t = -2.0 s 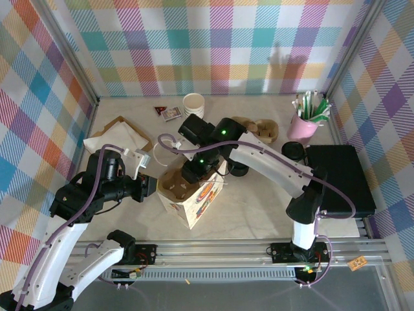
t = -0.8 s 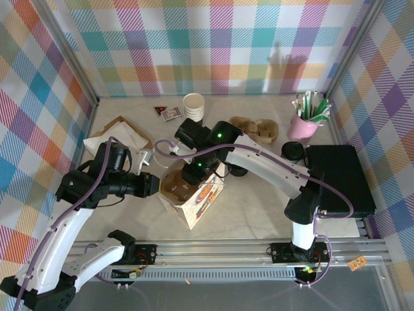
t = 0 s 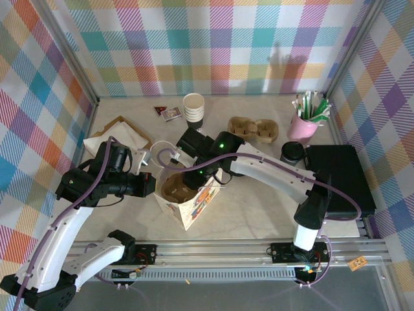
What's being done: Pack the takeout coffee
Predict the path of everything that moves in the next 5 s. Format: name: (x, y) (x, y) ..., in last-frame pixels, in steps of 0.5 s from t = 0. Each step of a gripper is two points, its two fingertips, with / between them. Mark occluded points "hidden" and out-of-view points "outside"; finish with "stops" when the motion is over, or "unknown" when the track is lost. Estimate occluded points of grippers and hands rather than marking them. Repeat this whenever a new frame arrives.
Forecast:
robot's right gripper: (189, 183)/(193, 177) (190, 184)/(194, 178) (190, 185)/(194, 180) (191, 189)/(194, 184) (190, 191)/(193, 185) (189, 192)/(192, 187) (188, 194)/(191, 188) (185, 192)/(189, 187) (186, 193)/(191, 189) (188, 196)/(192, 191) (189, 199)/(193, 194)

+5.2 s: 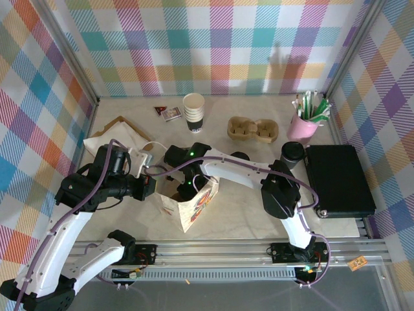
printed white paper bag: (186, 190) (186, 190) (186, 191) (186, 191) (185, 189) (184, 186) (182, 185) (182, 184) (181, 183) (181, 183) (180, 179)
robot's left gripper: (156, 184)/(156, 184) (156, 184)/(156, 184) (155, 184)/(155, 184) (154, 185)/(154, 185) (153, 185)/(153, 185) (152, 184)/(152, 184) (149, 182)/(153, 183) (143, 166)/(153, 169) (142, 145)/(153, 148) (155, 152)/(165, 155) (160, 161)/(166, 162)
robot's right gripper: (189, 199)/(193, 194) (190, 202)/(194, 196) (191, 204)/(195, 198) (192, 205)/(197, 197) (187, 200)/(197, 187) (183, 188)/(195, 173) (180, 175)/(194, 161) (177, 157)/(192, 143) (185, 137)/(202, 122) (202, 134)/(221, 122) (205, 134)/(224, 123)

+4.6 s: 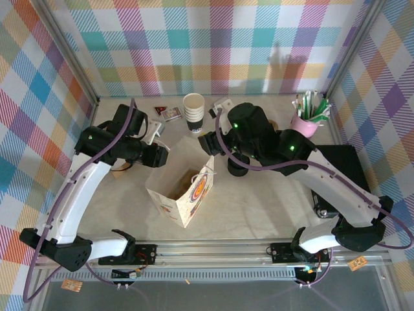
printed white paper bag: (181, 183) (180, 178) (178, 173) (177, 169) (180, 171) (183, 173) (184, 173) (184, 172) (184, 171) (182, 172) (179, 174)
brown cardboard cup carrier: (184, 189) (182, 184) (181, 179) (180, 176) (183, 179) (186, 182) (187, 183) (186, 181) (186, 180) (184, 180) (182, 181)
robot's left gripper: (156, 155)/(165, 158) (164, 161)/(165, 162) (159, 158)/(160, 158) (156, 157)/(156, 157) (165, 159)/(165, 159) (162, 161)/(171, 159) (165, 161)/(165, 161) (163, 159)/(163, 159) (162, 160)/(165, 159) (162, 159)/(165, 158) (159, 158)/(170, 153)
robot's right gripper: (203, 135)/(222, 123) (207, 134)/(226, 122) (229, 121)/(249, 113) (230, 115)/(248, 110) (230, 114)/(249, 109) (245, 114)/(265, 109) (284, 137)/(310, 138) (280, 145)/(305, 148) (282, 151)/(308, 156) (286, 145)/(310, 150) (285, 143)/(307, 149)

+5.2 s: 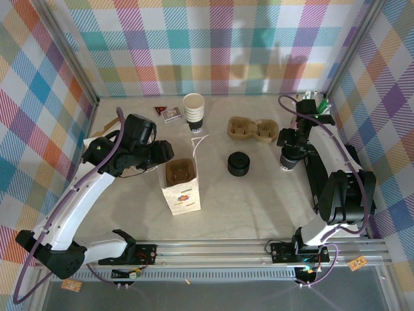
black lidded coffee cup: (291, 155) (291, 155) (290, 155) (286, 158) (277, 166) (270, 171) (265, 176) stops
robot's left gripper: (158, 158)/(169, 153) (157, 157)/(169, 152) (156, 156)/(169, 151) (155, 156)/(168, 151) (156, 156)/(169, 153) (158, 157)/(171, 154) (159, 157)/(171, 154) (156, 155)/(175, 152) (154, 146)/(173, 143) (150, 141)/(168, 136) (148, 137)/(166, 131)
robot's right gripper: (284, 144)/(307, 149) (284, 144)/(305, 149) (283, 146)/(303, 150) (283, 147)/(301, 150) (272, 157)/(290, 157) (260, 170)/(277, 166) (254, 174)/(276, 166) (267, 166)/(290, 170) (262, 165)/(284, 169) (260, 163)/(282, 167) (259, 166)/(281, 169)

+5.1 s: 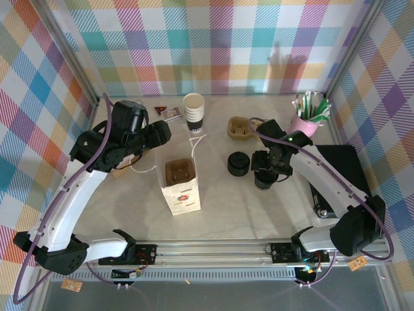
robot's left gripper: (147, 137)/(165, 131) (146, 138)/(164, 132) (146, 140)/(164, 134) (144, 140)/(163, 134) (146, 141)/(164, 135) (142, 141)/(160, 136) (139, 145)/(157, 140) (138, 147)/(156, 141) (138, 150)/(156, 144) stops
robot's right gripper: (258, 167)/(280, 169) (258, 170)/(278, 172) (258, 170)/(276, 172) (254, 171)/(272, 169) (250, 176)/(271, 169) (255, 169)/(275, 170) (252, 170)/(273, 172) (252, 170)/(271, 172) stops

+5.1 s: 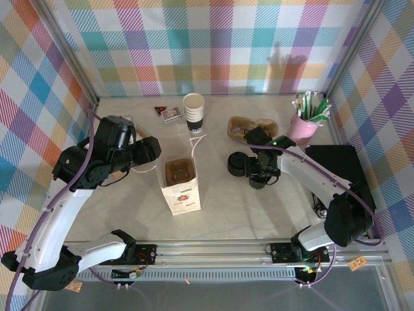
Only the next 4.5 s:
printed white paper bag: (179, 174) (179, 174) (179, 174) (179, 174) (179, 174) (179, 174) (175, 171) (174, 165) (182, 152) (187, 161)
brown cardboard cup carrier: (182, 181) (182, 181) (182, 181) (182, 181) (182, 181) (182, 181) (178, 180) (173, 176) (179, 164) (186, 172)
black lidded coffee cup: (259, 176) (260, 175) (259, 163) (257, 163) (249, 161) (246, 154) (242, 141) (234, 131) (223, 121) (209, 124)
robot's left gripper: (137, 152)/(155, 147) (131, 152)/(151, 147) (139, 158)/(157, 154) (136, 164)/(152, 161) (140, 154)/(155, 150) (148, 160)/(161, 156) (154, 164)/(156, 164) (156, 152)/(156, 152) (165, 143)/(165, 143) (171, 150)/(171, 150)
robot's right gripper: (252, 173)/(268, 172) (253, 171)/(269, 167) (254, 155)/(272, 155) (251, 154)/(269, 155) (243, 152)/(262, 152) (241, 145)/(260, 145) (239, 135)/(258, 136) (233, 125)/(252, 125) (225, 113)/(244, 114) (209, 116)/(227, 118)

